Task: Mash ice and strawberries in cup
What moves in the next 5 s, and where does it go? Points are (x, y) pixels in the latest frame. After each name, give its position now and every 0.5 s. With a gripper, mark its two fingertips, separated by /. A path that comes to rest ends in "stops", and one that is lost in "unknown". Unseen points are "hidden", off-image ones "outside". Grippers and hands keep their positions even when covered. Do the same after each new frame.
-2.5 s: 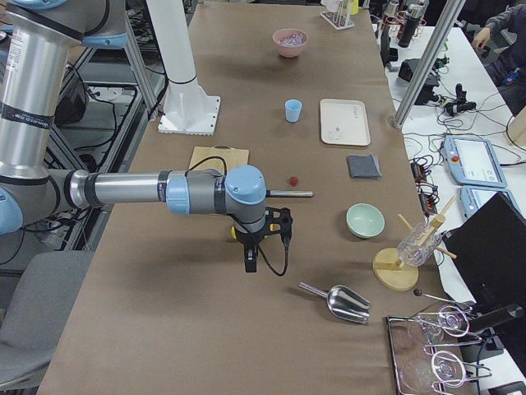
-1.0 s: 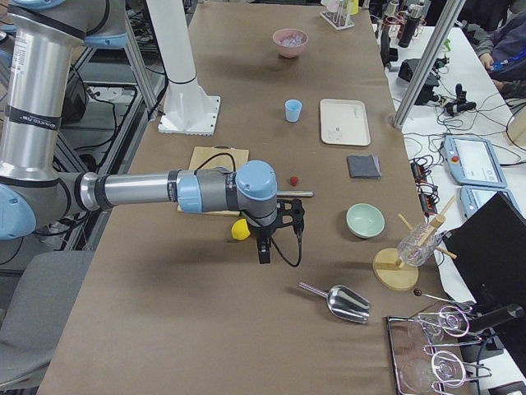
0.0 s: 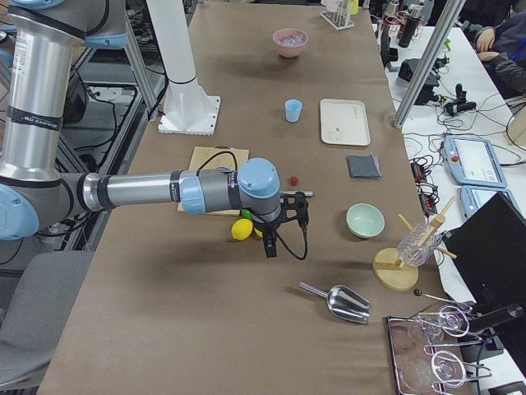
robot's left gripper: outside outside outside/(288, 1) (290, 19)/(286, 25) (290, 30)/(287, 36) (289, 38)/(287, 44) (288, 41)/(285, 48) stops
robot's right gripper: (270, 223)/(273, 251) (275, 217)/(277, 246) (286, 199)/(286, 225) (289, 189)/(289, 213) stops

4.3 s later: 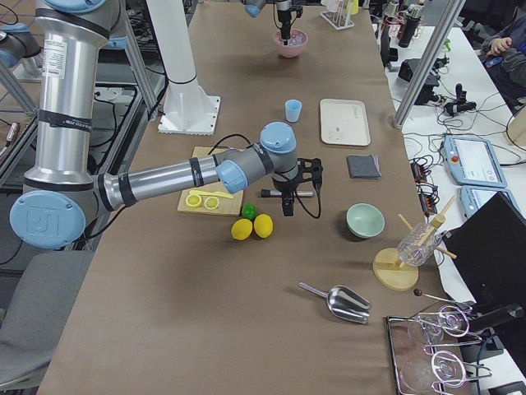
clear ice cube: (287, 42) (287, 42) (286, 42) (286, 43) (286, 42) (287, 41) (292, 40) (294, 57) (296, 74) (297, 89) (296, 93)
robot's left gripper: (288, 43)/(285, 49) (287, 44)/(285, 49) (287, 45)/(285, 49) (287, 45)/(285, 49) (286, 46)/(285, 48) (287, 44)/(286, 46) (292, 44)/(291, 45) (298, 54)/(298, 54) (295, 76)/(295, 77) (296, 96)/(296, 96) (295, 101)/(295, 101)

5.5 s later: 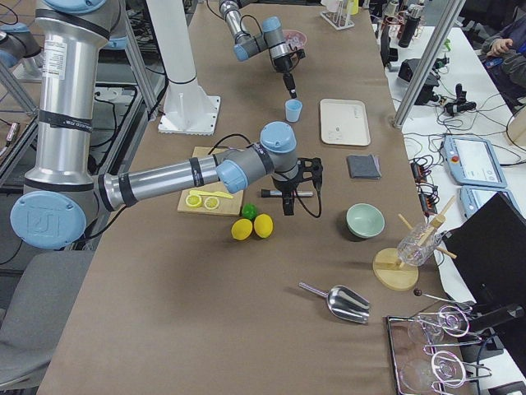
robot's left gripper: (293, 101)/(294, 102) (292, 100)/(294, 100) (287, 91)/(287, 96) (284, 68)/(280, 76) (290, 44)/(284, 53) (290, 33)/(283, 41) (287, 34)/(281, 42) (286, 37)/(282, 45) (283, 40)/(280, 46) (280, 43)/(277, 49) (278, 45)/(276, 50)

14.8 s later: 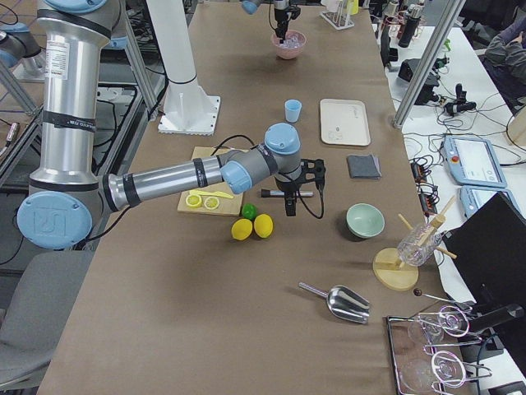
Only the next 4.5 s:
clear ice cube: (282, 42) (287, 43) (291, 44) (294, 54) (294, 72) (295, 89) (293, 93) (291, 98) hidden hidden
robot's left gripper: (282, 46)/(281, 47) (284, 43)/(282, 44) (290, 45)/(289, 46) (293, 59)/(292, 60) (291, 83)/(291, 84) (292, 93)/(292, 93) (288, 100)/(289, 101) (288, 100)/(289, 101) (287, 98)/(289, 100) (285, 83)/(283, 90)

